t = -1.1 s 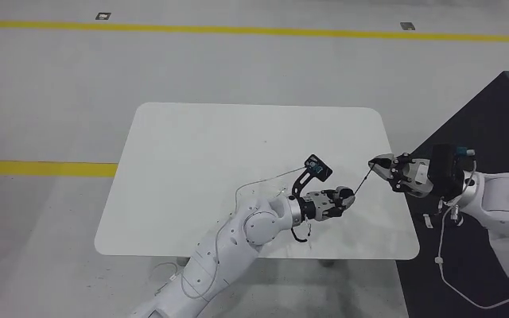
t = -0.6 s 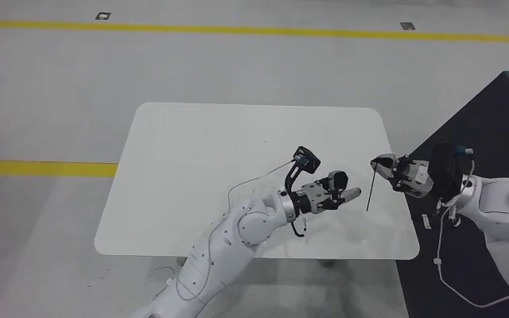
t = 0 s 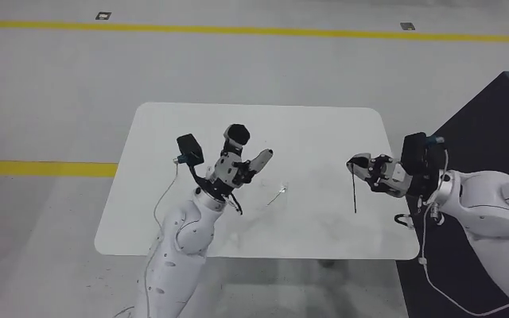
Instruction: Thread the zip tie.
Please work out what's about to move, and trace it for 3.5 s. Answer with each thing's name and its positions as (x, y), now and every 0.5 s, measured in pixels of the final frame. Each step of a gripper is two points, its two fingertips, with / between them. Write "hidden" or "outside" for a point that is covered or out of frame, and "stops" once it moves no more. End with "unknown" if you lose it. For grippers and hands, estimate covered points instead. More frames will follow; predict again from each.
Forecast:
black zip tie: (354, 185) (352, 187) (313, 196) (310, 192) (292, 197) (276, 196) (269, 191) (268, 191)
robot's left gripper: (241, 126)/(272, 154) (219, 124)/(251, 151) stops
robot's right gripper: (344, 165)/(344, 165) (341, 166)/(341, 166) (302, 173)/(302, 172) (319, 173)/(319, 173) (293, 180)/(294, 180) (286, 187)/(286, 186) (278, 192)/(284, 174) (297, 151)/(297, 150)

